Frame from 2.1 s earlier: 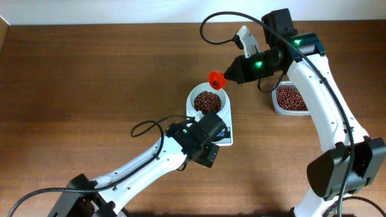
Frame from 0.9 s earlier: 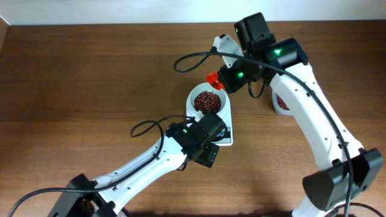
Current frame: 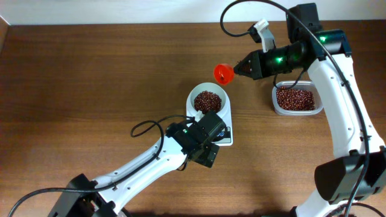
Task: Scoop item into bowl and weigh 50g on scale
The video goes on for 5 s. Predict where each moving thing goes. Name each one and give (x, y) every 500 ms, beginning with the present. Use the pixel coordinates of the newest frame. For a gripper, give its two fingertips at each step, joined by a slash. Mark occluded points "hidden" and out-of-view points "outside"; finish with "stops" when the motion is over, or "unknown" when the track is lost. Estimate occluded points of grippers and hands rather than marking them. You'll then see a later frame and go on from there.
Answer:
red measuring scoop: (233, 72) (311, 79) (313, 92) (309, 96) stops
robot's right gripper: (237, 70)/(237, 70) (323, 73)/(323, 73) (306, 94)/(306, 94) (298, 80)/(318, 86) (281, 81)/(285, 81) (309, 82)/(312, 82) (287, 76)/(307, 80) (272, 72)/(300, 76) (272, 72)/(300, 76) (272, 72)/(300, 76) (273, 65)/(301, 68)

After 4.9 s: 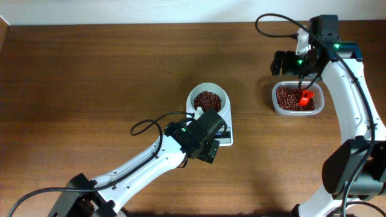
red measuring scoop: (306, 96) (306, 96) (306, 97) (306, 97) (304, 95) (297, 88) (244, 75) (211, 95) (212, 101) (212, 98) (212, 97)
robot's right gripper: (272, 68)/(300, 71) (295, 71)/(318, 74) (297, 95)/(316, 99) (303, 95)/(308, 96) (307, 87)/(307, 87) (302, 85)/(302, 85) (242, 73)/(242, 73) (212, 93)/(212, 93) (215, 103)/(215, 103) (213, 96)/(213, 96) (216, 100)/(216, 100)

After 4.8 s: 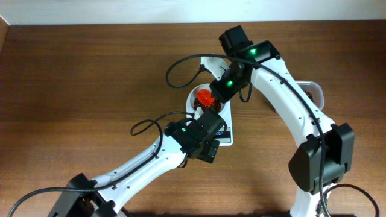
red measuring scoop: (212, 96) (211, 100) (227, 91) (247, 78) (240, 84) (230, 86) (220, 88) (216, 92) (214, 93) (213, 92) (217, 87)
robot's right gripper: (214, 95)/(214, 95) (214, 101)/(214, 101) (221, 87)/(221, 87) (258, 78)/(258, 78) (261, 84)/(261, 84) (224, 83)/(224, 83) (222, 87)/(222, 87) (217, 98)/(217, 98) (222, 91)/(222, 91) (217, 98)/(217, 98) (215, 98)/(216, 98)

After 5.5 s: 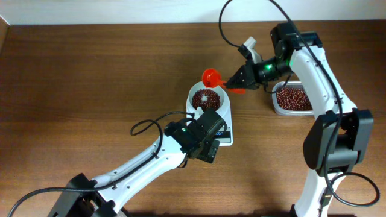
red measuring scoop: (221, 82) (236, 69) (286, 80) (305, 84) (307, 82) (301, 88) (294, 95) (294, 95) (294, 95) (294, 95) (306, 100)
robot's right gripper: (228, 85)/(228, 85) (246, 72)/(246, 72) (308, 83)/(308, 83) (304, 91)/(304, 91) (311, 86)/(311, 86) (304, 91)/(308, 90) (293, 96)/(322, 91) (293, 96)/(322, 91) (293, 96)/(322, 91) (293, 96)/(322, 91) (308, 91)/(340, 85)

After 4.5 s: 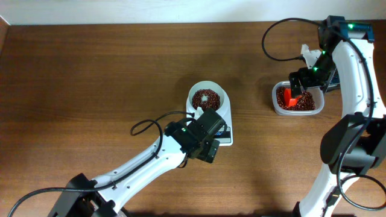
red measuring scoop: (294, 95) (306, 100) (315, 104) stops
robot's left gripper: (182, 138)/(210, 149) (182, 138)/(210, 149) (182, 138)/(210, 149) (182, 138)/(210, 149) (182, 138)/(210, 149) (180, 141)/(207, 152) (184, 122)/(211, 140) (155, 115)/(186, 131) (109, 124)/(147, 134) (109, 121)/(145, 128) (112, 130)/(145, 135)
robot's right gripper: (293, 96)/(322, 91) (308, 91)/(340, 85) (296, 80)/(322, 88) stops

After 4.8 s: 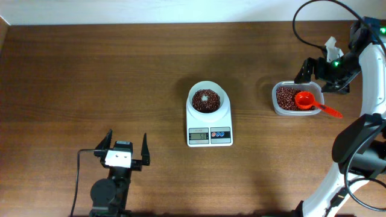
robot's right gripper: (295, 81)/(321, 89) (295, 81)/(321, 90) (298, 78)/(324, 86) (332, 58)/(370, 61) (271, 103)/(299, 97) (266, 127)/(295, 119) (279, 133)/(312, 130) stops

